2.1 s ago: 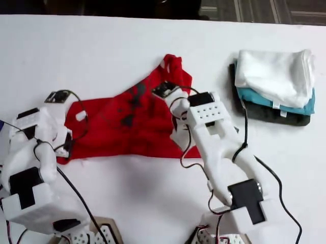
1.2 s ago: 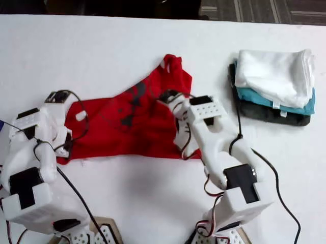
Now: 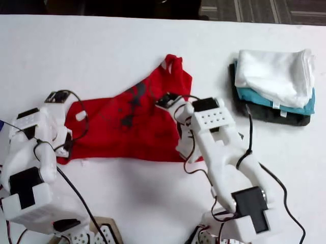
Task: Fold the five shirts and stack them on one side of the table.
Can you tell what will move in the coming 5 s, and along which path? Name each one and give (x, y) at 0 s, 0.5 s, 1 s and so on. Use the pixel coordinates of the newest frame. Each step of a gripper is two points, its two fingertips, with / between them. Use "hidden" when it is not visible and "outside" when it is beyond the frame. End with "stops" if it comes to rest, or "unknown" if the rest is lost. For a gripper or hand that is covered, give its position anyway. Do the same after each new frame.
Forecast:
red shirt: (141, 124) (141, 125) (141, 125) (141, 125) (141, 125) (140, 122) (139, 113) (135, 99) (132, 89) (143, 101) (159, 131)
left gripper: (61, 158)/(57, 157) (61, 158)/(57, 157) (61, 158)/(57, 157) (61, 158)/(57, 157) (61, 158)/(57, 157) (61, 158)/(57, 157) (59, 150)/(55, 149) (50, 119)/(45, 118) (31, 86)/(26, 86) (16, 88)/(10, 89) (13, 104)/(6, 106)
right gripper: (193, 158)/(198, 156) (185, 161)/(190, 159) (188, 161)/(193, 158) (191, 162)/(196, 159) (193, 161)/(198, 158) (196, 153)/(201, 151) (199, 131)/(204, 129) (206, 91)/(211, 88) (226, 54)/(235, 52) (252, 63)/(268, 58) (271, 100)/(294, 91)

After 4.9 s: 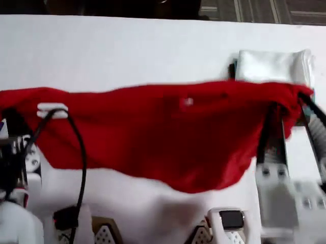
red shirt: (160, 129) (155, 138) (143, 111) (144, 118) (146, 126) (146, 132) (146, 135) (147, 136) (147, 136) (147, 135) (146, 129)
left gripper: (8, 106)/(1, 108) (33, 97)/(26, 98) (46, 70)/(41, 70) (53, 88)/(48, 87) (60, 105)/(56, 104) (66, 133)/(62, 132) (70, 150)/(65, 148) (75, 141)/(70, 139) (81, 124)/(76, 123) (72, 114)/(67, 113) (63, 109)/(59, 107)
right gripper: (276, 102)/(299, 93) (255, 91)/(271, 84) (216, 41)/(222, 39) (210, 65)/(216, 62) (205, 89)/(210, 86) (206, 124)/(211, 122) (207, 155)/(212, 152) (204, 150)/(209, 147) (200, 127)/(205, 124) (191, 115)/(196, 113) (193, 102)/(198, 100)

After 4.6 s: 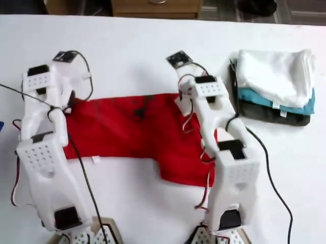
red shirt: (147, 134) (145, 128) (144, 121) (144, 119) (144, 119) (144, 119) (144, 119) (144, 119) (146, 119) stops
left gripper: (69, 113)/(65, 111) (61, 108)/(57, 106) (54, 103)/(50, 101) (62, 121)/(58, 120) (75, 146)/(70, 144) (89, 162)/(85, 160) (80, 134)/(75, 133) (71, 109)/(67, 108) (68, 105)/(63, 104) (64, 109)/(60, 108) (71, 124)/(66, 123)
right gripper: (189, 114)/(194, 111) (194, 99)/(199, 97) (199, 85)/(204, 82) (199, 108)/(204, 105) (198, 140)/(203, 137) (198, 162)/(203, 160) (188, 139)/(193, 136) (179, 118)/(185, 115) (183, 116)/(188, 113) (190, 120)/(195, 117) (190, 136)/(195, 133)

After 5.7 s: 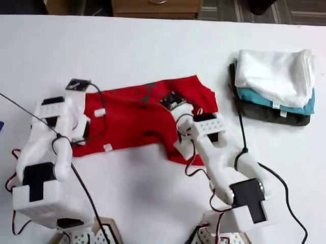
left gripper: (80, 145)/(75, 143) (77, 149)/(73, 147) (77, 154)/(73, 153) (80, 159)/(75, 158) stops
right gripper: (190, 158)/(195, 156) (198, 161)/(203, 158) (200, 172)/(207, 168) (193, 185)/(205, 176) (193, 177)/(203, 169) (194, 158)/(201, 154) (195, 139)/(201, 135) (195, 124)/(203, 119) (196, 108)/(205, 102) (190, 148)/(202, 138) (187, 176)/(198, 166)

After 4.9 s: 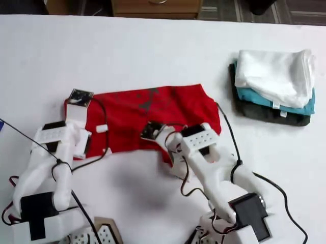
red shirt: (149, 125) (146, 122) (141, 117) (139, 115) stops
right gripper: (186, 179)/(199, 167) (196, 157)/(201, 154) (187, 125)/(193, 122) (181, 108)/(186, 105) (184, 94)/(191, 90) (182, 96)/(192, 91) (188, 112)/(197, 108) (186, 123)/(194, 119) (167, 128)/(174, 125) (148, 133)/(153, 130) (162, 122)/(167, 119)

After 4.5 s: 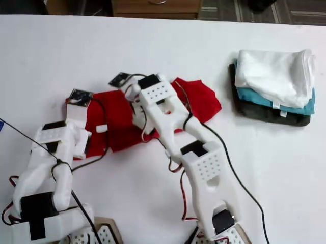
red shirt: (139, 115) (139, 115) (139, 115) (139, 115) (139, 115) (139, 115) (126, 118) (109, 121) (121, 119) (136, 117) (142, 117)
left gripper: (80, 158)/(75, 157) (80, 158)/(75, 157) (80, 158)/(75, 157) (80, 146)/(70, 145) (80, 137)/(63, 137) (85, 136)/(65, 138) (65, 132)/(52, 134) (39, 127)/(35, 128) (82, 119)/(78, 118) (130, 113)/(125, 111) (153, 105)/(145, 103)
right gripper: (148, 133)/(153, 130) (162, 122)/(167, 119) (166, 117)/(171, 114) (169, 109)/(175, 106) (188, 104)/(194, 101) (197, 105)/(204, 102) (213, 121)/(220, 119) (231, 141)/(238, 139) (225, 178)/(231, 176) (222, 190)/(227, 188) (222, 190)/(227, 189)

